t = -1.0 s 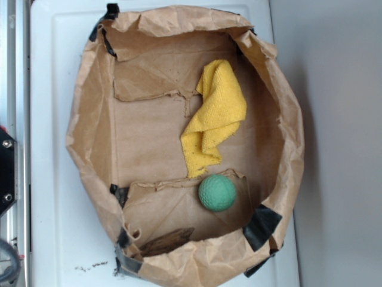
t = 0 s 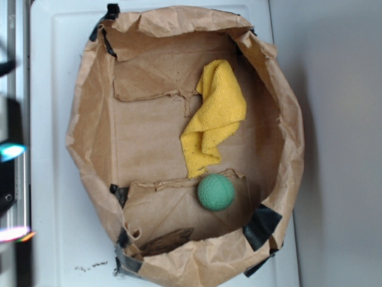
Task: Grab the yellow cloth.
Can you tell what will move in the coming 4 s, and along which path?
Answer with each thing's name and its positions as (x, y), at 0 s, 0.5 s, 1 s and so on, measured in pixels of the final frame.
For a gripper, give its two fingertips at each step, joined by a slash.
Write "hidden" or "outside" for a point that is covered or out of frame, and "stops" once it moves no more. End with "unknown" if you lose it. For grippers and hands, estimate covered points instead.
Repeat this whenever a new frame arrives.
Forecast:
robot gripper: (25, 149)/(32, 234) (75, 136)/(80, 214) (124, 123)/(127, 193) (179, 92)/(194, 153) (218, 81)/(235, 138) (220, 90)/(233, 140) (221, 116)/(226, 134) (220, 108)/(225, 124) (219, 100)/(224, 114)

